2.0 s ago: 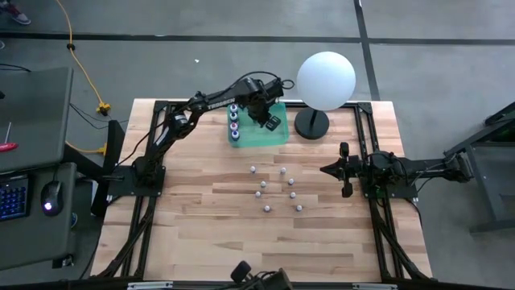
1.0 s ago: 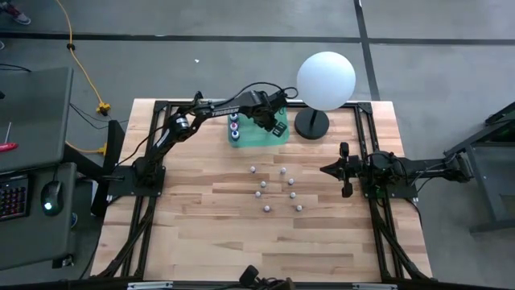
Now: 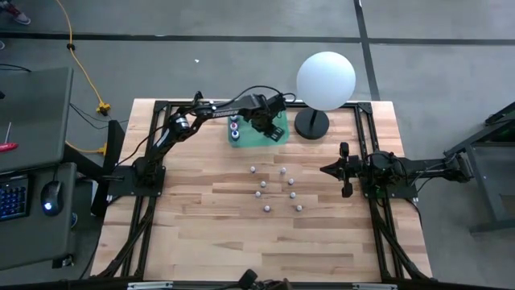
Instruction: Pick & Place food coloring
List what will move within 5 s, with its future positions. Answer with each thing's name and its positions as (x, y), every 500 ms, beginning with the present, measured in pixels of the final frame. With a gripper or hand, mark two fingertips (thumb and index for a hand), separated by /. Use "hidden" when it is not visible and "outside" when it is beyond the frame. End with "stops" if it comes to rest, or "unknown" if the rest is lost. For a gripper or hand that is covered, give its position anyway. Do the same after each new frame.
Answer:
robot's left gripper: (266, 130)/(270, 133) (264, 129)/(268, 132) (257, 123)/(260, 127) (249, 104)/(252, 108) (242, 99)/(242, 99) (271, 125)/(271, 125) (298, 168)/(298, 168) (309, 206)/(309, 206) (267, 200)/(267, 200) (258, 195)/(258, 195) (261, 195)/(262, 200)

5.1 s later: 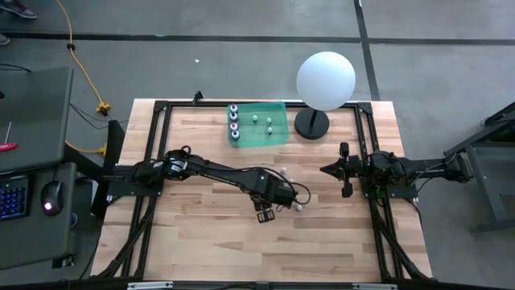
robot's left gripper: (261, 193)/(262, 200) (260, 187)/(262, 197) (258, 187)/(260, 197) (258, 187)/(260, 197) (257, 188)/(259, 198) (257, 189)/(259, 197) (258, 192)/(259, 196) (258, 193)/(258, 195) (255, 193)/(255, 195) (259, 185)/(259, 187) (259, 163)/(259, 164)

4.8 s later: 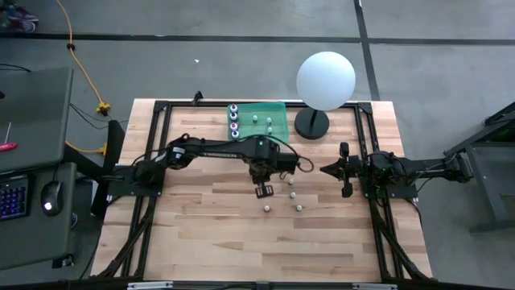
robot's left gripper: (259, 174)/(259, 176) (257, 146)/(257, 146) (260, 143)/(260, 143) (280, 162)/(280, 162) (270, 155)/(270, 155) (272, 152)/(273, 152) (272, 152)/(272, 152) (266, 154)/(266, 154) (259, 161)/(259, 161) (258, 159)/(260, 158) (253, 154)/(263, 151)

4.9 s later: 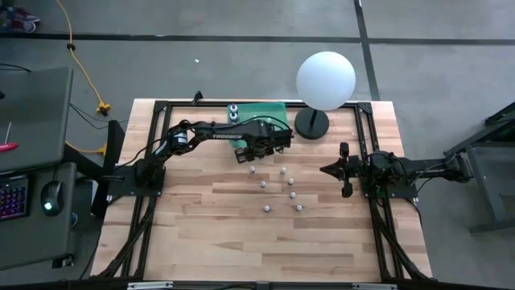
red food coloring bottle: hidden hidden hidden hidden hidden hidden hidden hidden (279, 149) (276, 131) (271, 121)
robot's left gripper: (254, 156)/(263, 153) (253, 156)/(263, 153) (256, 152)/(265, 152) (255, 151)/(265, 153) (257, 151)/(263, 153) (262, 154)/(264, 155) (266, 160)/(269, 160) (273, 160)/(276, 159) (278, 149)/(280, 148) (278, 133)/(279, 131) (267, 121)/(269, 120)

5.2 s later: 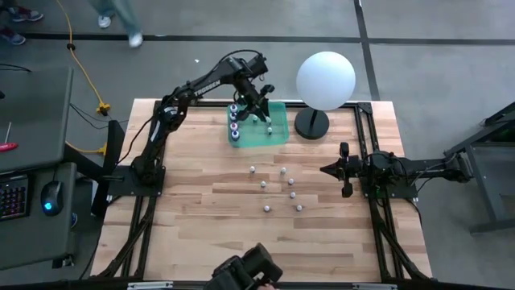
red food coloring bottle: (268, 120) (267, 128) (267, 128) (268, 128) (269, 128) (270, 126) (279, 126) stops
human hand: (259, 288)/(268, 284) (257, 288)/(266, 284) (250, 287)/(261, 280) (244, 285)/(256, 276) (242, 283)/(254, 273) (246, 283)/(258, 272) (259, 284)/(272, 274) (266, 284)/(278, 274) (267, 283)/(279, 273) (264, 282)/(277, 272) (261, 281)/(276, 270)
robot's left gripper: (266, 121)/(268, 119) (266, 130)/(268, 128) (271, 129)/(273, 128) (268, 133)/(270, 131) (265, 126)/(267, 124) (266, 127)/(268, 126) (282, 129)/(284, 127) (287, 127)/(289, 125) (288, 126)/(289, 124) (287, 132)/(288, 130) (285, 131)/(286, 129)

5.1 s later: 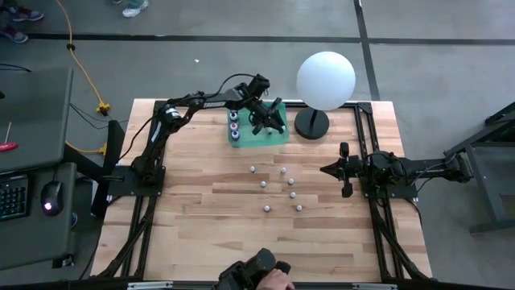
robot's left gripper: (285, 130)/(286, 128) (284, 137)/(285, 135) (284, 137)/(286, 135) (284, 138)/(286, 135) (284, 138)/(286, 135) (293, 126)/(295, 122) (277, 125)/(280, 121) (237, 135)/(239, 132) (219, 132)/(221, 128) (212, 137)/(214, 133) (225, 143)/(230, 141)

